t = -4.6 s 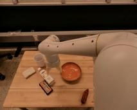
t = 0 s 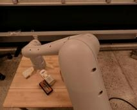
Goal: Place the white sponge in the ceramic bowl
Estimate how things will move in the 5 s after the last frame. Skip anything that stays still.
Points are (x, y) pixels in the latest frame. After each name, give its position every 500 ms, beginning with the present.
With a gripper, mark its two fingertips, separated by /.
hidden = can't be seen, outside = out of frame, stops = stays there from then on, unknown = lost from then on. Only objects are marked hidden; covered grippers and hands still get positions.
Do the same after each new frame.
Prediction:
robot's right gripper: (33, 76)/(52, 69) (34, 76)/(52, 69) (34, 75)/(52, 69) (34, 75)/(52, 68) (33, 75)/(51, 68) (32, 75)/(50, 68) (32, 76)/(49, 69) (31, 77)/(48, 70) (31, 78)/(48, 71) (32, 79)/(48, 72) (32, 80)/(49, 73)

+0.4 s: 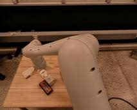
robot's right gripper: (34, 75)/(52, 69) (34, 75)/(52, 69) (34, 75)/(52, 68) (33, 75)/(51, 68) (33, 75)/(50, 68) (32, 76)/(50, 69) (31, 77)/(49, 70) (31, 78)/(48, 71) (32, 79)/(48, 72) (32, 80)/(49, 73) (33, 80)/(49, 74)

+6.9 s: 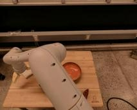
white sponge: (29, 73) (29, 73) (29, 73) (29, 73) hidden hidden (31, 73) (32, 73) (32, 73) (32, 72) (33, 72)
robot's right gripper: (16, 81)/(31, 69) (17, 82)/(28, 68) (20, 82)/(28, 67) (21, 81)/(29, 67) (24, 79)/(28, 70) (26, 75)/(27, 72) (27, 73)/(27, 73) (28, 72)/(28, 72) (26, 76)/(30, 69) (27, 76)/(31, 69) (29, 74)/(31, 69)

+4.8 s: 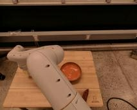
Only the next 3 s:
robot's right gripper: (28, 74)/(31, 70) (29, 74)/(31, 69) (29, 74)/(32, 69) (30, 73)/(32, 69) (31, 70)/(32, 69) (32, 69)/(32, 68) (33, 68)/(33, 67)

